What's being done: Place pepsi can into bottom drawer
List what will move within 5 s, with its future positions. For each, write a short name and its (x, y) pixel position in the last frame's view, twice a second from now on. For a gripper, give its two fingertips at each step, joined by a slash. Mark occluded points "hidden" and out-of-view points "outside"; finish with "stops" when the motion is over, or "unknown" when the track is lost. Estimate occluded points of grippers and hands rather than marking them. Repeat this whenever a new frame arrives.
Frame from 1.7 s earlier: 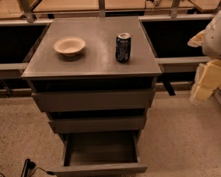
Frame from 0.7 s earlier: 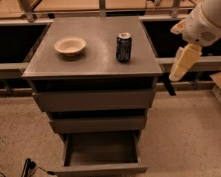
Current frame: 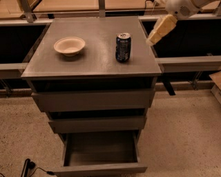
blue pepsi can: (123, 48) (123, 48) (123, 48) (123, 48) (123, 48) (123, 48) (123, 48) (123, 48) (122, 47) (122, 37) (131, 41)
robot gripper: (149, 43)/(154, 1) (148, 39)/(155, 0) (144, 40)/(152, 1) (137, 45)/(147, 6) (128, 52)/(140, 18) (125, 55)/(141, 26) (120, 54)/(136, 30) (116, 52)/(130, 34) (114, 49)/(126, 38) (115, 39)/(127, 27) (124, 44)/(137, 30)

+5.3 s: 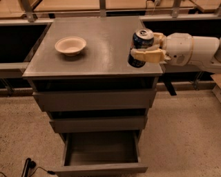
blue pepsi can: (141, 48) (143, 63) (145, 88) (145, 106) (143, 109) (136, 126) (132, 137) (129, 138) (122, 142) (119, 149) (118, 151)
robot gripper: (133, 53)/(146, 35) (135, 68)/(148, 50) (137, 94)/(148, 77) (139, 112)/(148, 95) (137, 115)/(146, 99) (131, 133)/(135, 117) (127, 145)/(130, 129) (125, 146)/(128, 130) (118, 149)/(124, 135) (115, 155)/(121, 142) (114, 157)/(120, 144)

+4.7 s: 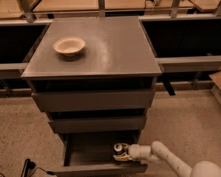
blue pepsi can: (118, 151) (118, 152) (119, 151) (121, 151) (121, 150) (121, 144) (122, 143) (123, 143) (122, 144) (121, 145) (120, 146)
robot gripper: (114, 157)/(120, 144) (114, 157)/(120, 144) (115, 156)/(121, 144) (117, 155)/(122, 143) (117, 154)/(123, 142) (117, 149)/(122, 138) (118, 148)/(123, 137) (119, 148)/(124, 137) (118, 149)/(123, 137) (117, 151)/(122, 138) (116, 151)/(122, 139)

